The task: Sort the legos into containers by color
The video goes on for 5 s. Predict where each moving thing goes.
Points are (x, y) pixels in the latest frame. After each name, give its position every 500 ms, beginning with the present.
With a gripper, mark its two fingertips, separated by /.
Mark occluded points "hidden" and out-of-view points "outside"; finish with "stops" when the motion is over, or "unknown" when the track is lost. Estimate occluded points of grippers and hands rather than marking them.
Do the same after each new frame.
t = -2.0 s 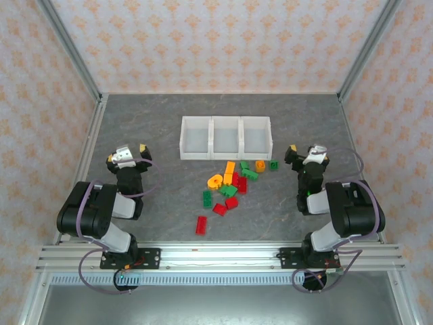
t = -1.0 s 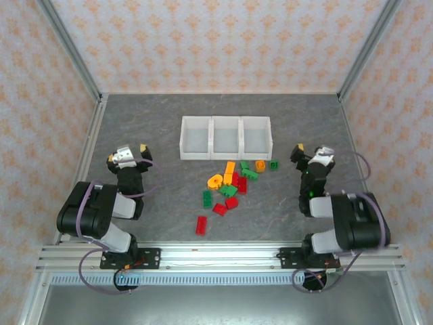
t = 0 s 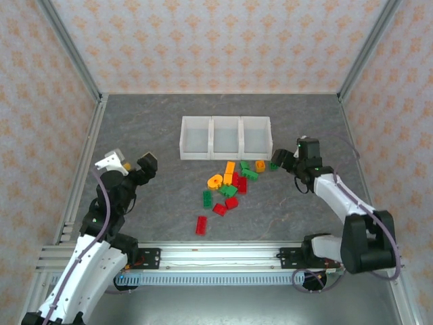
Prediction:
small green brick: (273, 165) (273, 165) (273, 165) hidden hidden hidden hidden hidden hidden (249, 145) (249, 145)
robot's left gripper: (129, 164)/(150, 154) (136, 166)/(157, 159) (139, 166)/(161, 160) stops
robot's right gripper: (277, 156)/(293, 164) (270, 161)/(285, 165) (269, 162)/(282, 165) (272, 163)/(283, 165) (275, 165)/(284, 166) (272, 147)/(279, 148) (258, 125)/(263, 127) (248, 132)/(263, 135) (260, 140)/(282, 148) (254, 165)/(274, 170) (256, 164)/(271, 167)

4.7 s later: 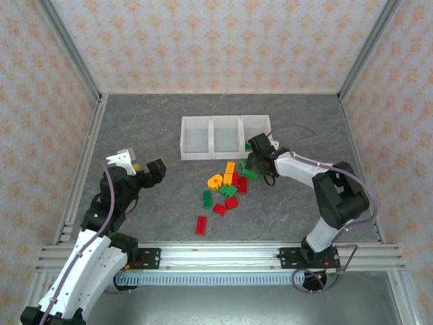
small orange brick: hidden hidden hidden (242, 127) (231, 129) (221, 138) (223, 147) stops
robot's right gripper: (253, 163)/(271, 168) (256, 165)/(270, 168) (259, 164)/(265, 165) (252, 136)/(258, 137) (227, 130)/(232, 131) (215, 133)/(229, 134) (226, 139)/(245, 140) (241, 167)/(260, 165) (246, 172)/(261, 169) (251, 170)/(265, 169) (243, 171)/(259, 169)

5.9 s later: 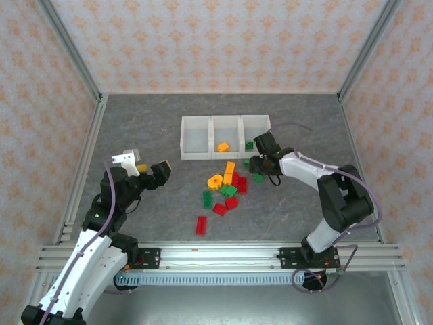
long green brick: (257, 175) (258, 176) (259, 176) hidden hidden (254, 136) (255, 136) (255, 135) (256, 134) (256, 134) hidden
robot's left gripper: (146, 165)/(167, 162) (148, 166)/(168, 163) (156, 167)/(175, 167) (161, 169)/(180, 172) (163, 168)/(181, 172) (166, 171)/(184, 173) (163, 172)/(182, 173) stops
robot's right gripper: (254, 167)/(266, 168) (253, 170)/(266, 170) (257, 174)/(262, 174) (256, 147)/(260, 147) (249, 129)/(252, 128) (248, 131)/(264, 130) (253, 155)/(270, 159) (243, 159)/(259, 163) (244, 159)/(255, 161) (249, 161)/(255, 161) (248, 147)/(253, 147)

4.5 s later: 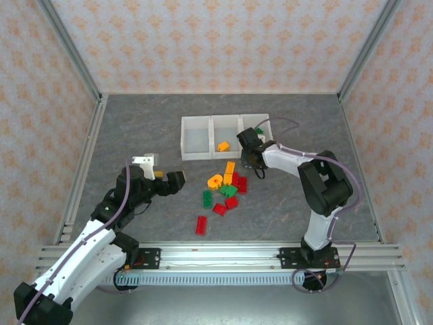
robot's left gripper: (163, 173)/(183, 173) (163, 173)/(183, 173) (162, 172)/(182, 172) (162, 172)/(182, 172) (162, 172)/(182, 172) (169, 174)/(190, 174) (188, 174)/(209, 176) (175, 173)/(197, 175) (166, 172)/(188, 174) (164, 173)/(187, 175) (163, 174)/(185, 176)
robot's right gripper: (249, 161)/(255, 161) (247, 145)/(253, 145) (244, 129)/(249, 129) (255, 126)/(260, 126) (247, 128)/(263, 128) (261, 137)/(284, 139) (250, 175)/(268, 177) (238, 187)/(253, 187) (251, 178)/(262, 178) (247, 174)/(263, 175) (238, 183)/(254, 184)

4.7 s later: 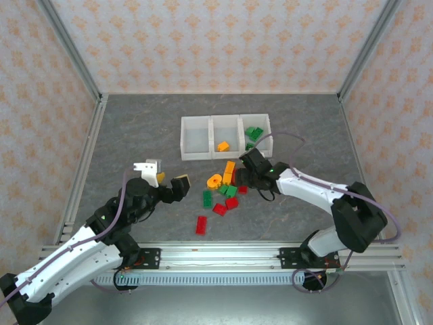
long red brick: (243, 185) (244, 185) (255, 184) hidden hidden (227, 131) (195, 133) (194, 141) stops
robot's right gripper: (240, 178)/(256, 178) (239, 182)/(256, 182) (256, 179)/(270, 180) (256, 186)/(265, 187) (252, 172)/(258, 173) (224, 134)/(230, 134) (193, 135)/(198, 135) (184, 137)/(196, 136) (198, 131)/(216, 132) (236, 165)/(255, 171) (237, 169)/(255, 177)

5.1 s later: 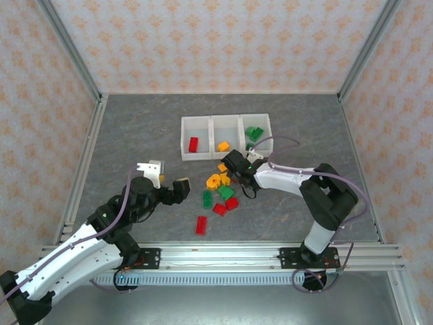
long red brick: (239, 176) hidden hidden hidden hidden hidden hidden (202, 145) stops
robot's left gripper: (164, 176)/(187, 180) (165, 177)/(188, 180) (166, 178)/(189, 182) (167, 178)/(190, 182) (165, 177)/(187, 181) (163, 176)/(186, 180) (162, 175)/(184, 180) (163, 176)/(185, 181) (168, 179)/(191, 183) (185, 179)/(208, 186) (202, 174)/(222, 182)
robot's right gripper: (236, 171)/(254, 179) (234, 168)/(248, 173) (238, 170)/(249, 173) (240, 170)/(250, 173) (242, 171)/(249, 172) (219, 132)/(226, 132) (193, 128)/(199, 127) (189, 131)/(206, 129) (198, 126)/(222, 123) (237, 143)/(262, 144) (264, 149)/(289, 154)

